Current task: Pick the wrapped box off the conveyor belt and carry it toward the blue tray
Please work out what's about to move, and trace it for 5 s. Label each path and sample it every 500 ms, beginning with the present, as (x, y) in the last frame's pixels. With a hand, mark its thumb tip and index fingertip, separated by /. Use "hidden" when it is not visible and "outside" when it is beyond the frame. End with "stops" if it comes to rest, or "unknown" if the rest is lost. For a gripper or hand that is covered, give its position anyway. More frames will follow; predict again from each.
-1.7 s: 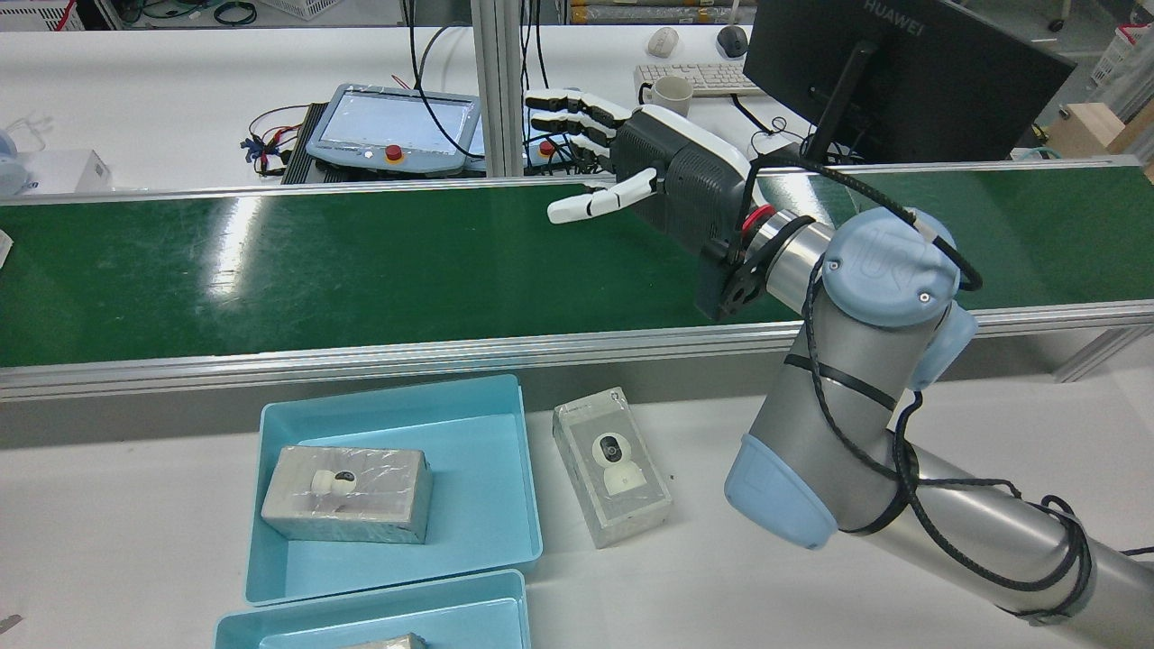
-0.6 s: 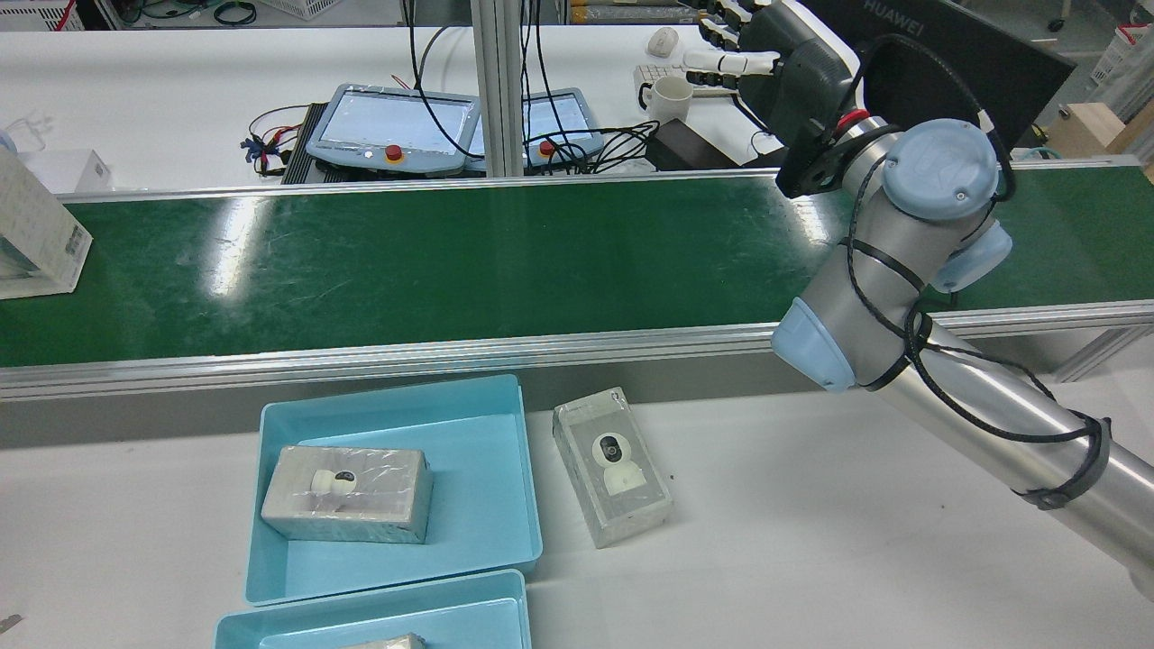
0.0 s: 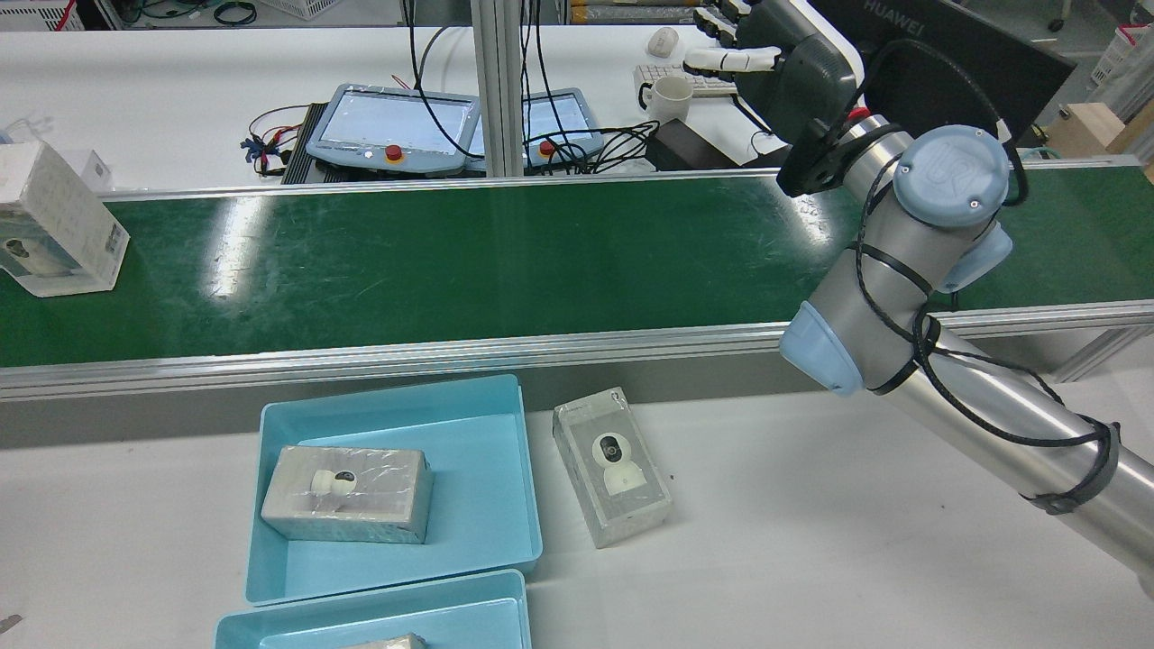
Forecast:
plastic-wrapped white camera box: (50, 218) (76, 217) (101, 216) (125, 215) (169, 212) (197, 211) (216, 210) (255, 209) (307, 205) (341, 204) (375, 203)
five-fingered robot hand: (683, 60)/(678, 0) (665, 100)/(657, 20) (646, 141)/(636, 39) (675, 120)/(658, 28) (719, 92)/(696, 11) (701, 129)/(684, 26) (712, 121)/(693, 18) (730, 110)/(706, 6) (704, 125)/(677, 20) (711, 132)/(688, 24) (718, 138)/(698, 28)

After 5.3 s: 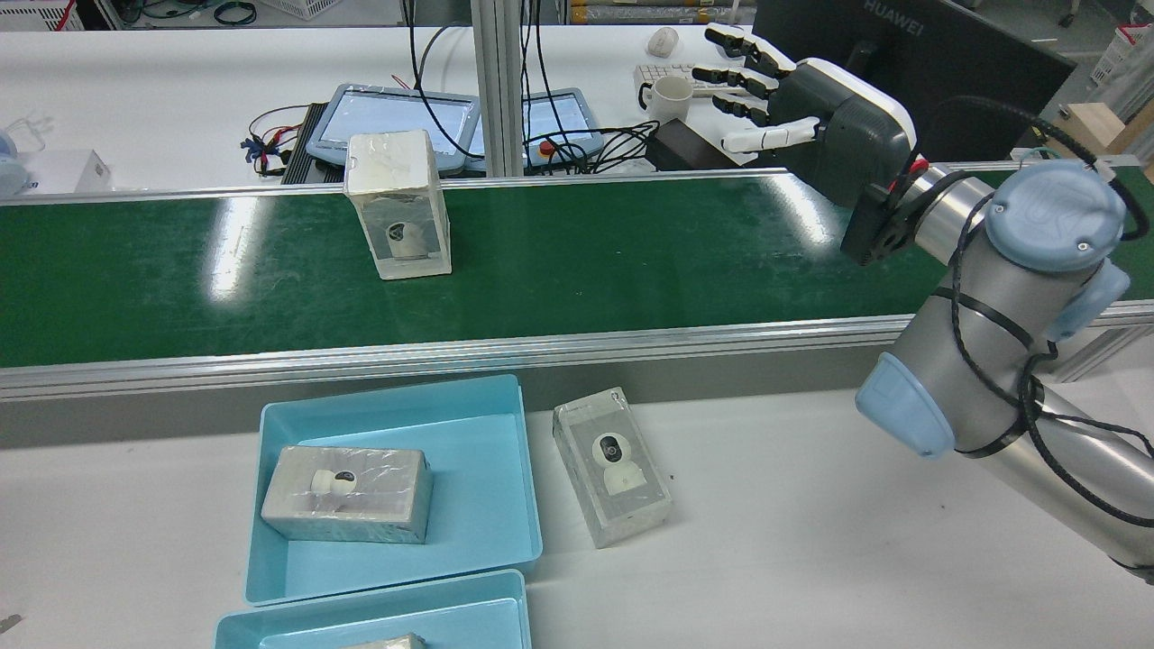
plastic-wrapped white camera box: (398, 202) (426, 201) (453, 200) (481, 198) (524, 197) (559, 197) (574, 200) (539, 212) (505, 223) (460, 303) (404, 443)
five-fingered robot hand: (723, 142)/(705, 31) (690, 153)/(674, 46) (656, 164)/(643, 60) (623, 175)/(612, 75) (583, 205)/(574, 108) (569, 201)/(559, 113) (559, 194)/(548, 129) (537, 188)/(522, 127) (514, 183)/(496, 124) (468, 263)/(453, 193) (402, 420)/(396, 328)

